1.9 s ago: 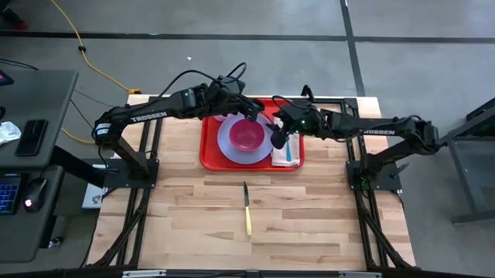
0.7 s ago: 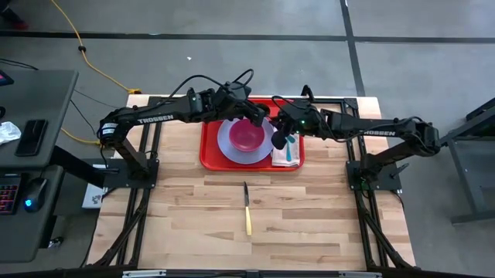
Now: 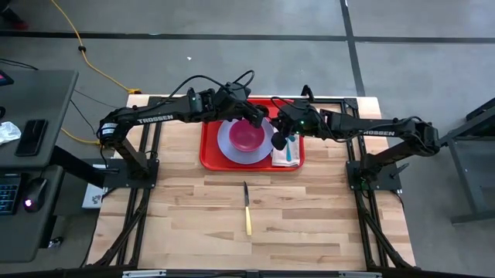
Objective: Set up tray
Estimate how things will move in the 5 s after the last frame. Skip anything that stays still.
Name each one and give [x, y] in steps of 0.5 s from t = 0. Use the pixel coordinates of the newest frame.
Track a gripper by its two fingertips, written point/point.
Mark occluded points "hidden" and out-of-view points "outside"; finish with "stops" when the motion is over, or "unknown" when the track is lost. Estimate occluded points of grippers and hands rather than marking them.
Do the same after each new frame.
spoon with teal handle: [279, 128] [280, 127] [280, 127] [280, 127] [280, 128] [280, 128] [280, 129] [278, 130] [280, 130] [281, 131] [278, 140]
robot's left gripper: [257, 107]/[257, 107] [257, 107]/[257, 107] [258, 107]/[258, 107] [258, 107]/[259, 107] [258, 107]/[259, 108] [258, 107]/[260, 108] [253, 108]/[255, 110] [229, 111]/[231, 112] [203, 101]/[205, 103] [198, 96]/[200, 98] [193, 101]/[195, 103]
robot's right gripper: [270, 121]/[271, 120] [271, 119]/[271, 119] [271, 119]/[271, 119] [272, 119]/[272, 119] [272, 120]/[272, 120] [274, 120]/[274, 120] [275, 121]/[275, 121] [272, 122]/[272, 122] [273, 120]/[273, 120] [274, 123]/[274, 123] [274, 133]/[274, 133]

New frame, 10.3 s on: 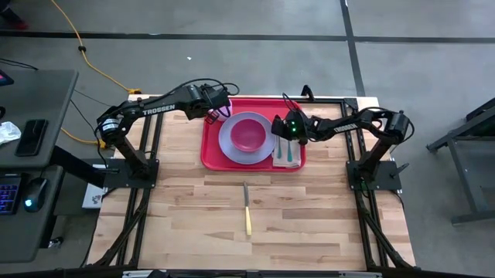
robot's left gripper: [194, 100]/[196, 102] [194, 100]/[196, 102] [194, 100]/[196, 102] [194, 100]/[196, 102] [194, 100]/[196, 102] [189, 107]/[191, 109] [206, 104]/[208, 106] [204, 109]/[205, 110] [205, 118]/[206, 119] stops
robot's right gripper: [275, 134]/[275, 134] [276, 134]/[276, 134] [275, 134]/[277, 135] [278, 132]/[279, 132] [279, 114]/[280, 114] [279, 98]/[280, 97] [281, 103]/[282, 102] [276, 107]/[276, 106] [273, 117]/[274, 115] stops

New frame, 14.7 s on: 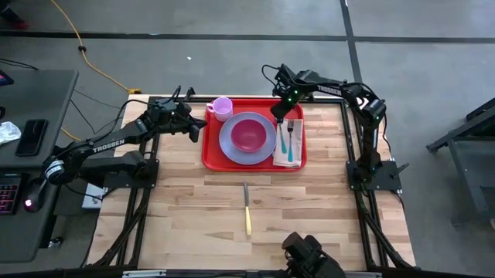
robot's right gripper: [281, 112]/[281, 112] [270, 108]/[270, 108] [270, 110]/[270, 110] [271, 113]/[271, 113] [275, 114]/[275, 114] [276, 115]/[276, 115] [276, 112]/[276, 112] [278, 116]/[278, 116] [277, 115]/[277, 115] [280, 112]/[280, 112] [284, 114]/[284, 114]

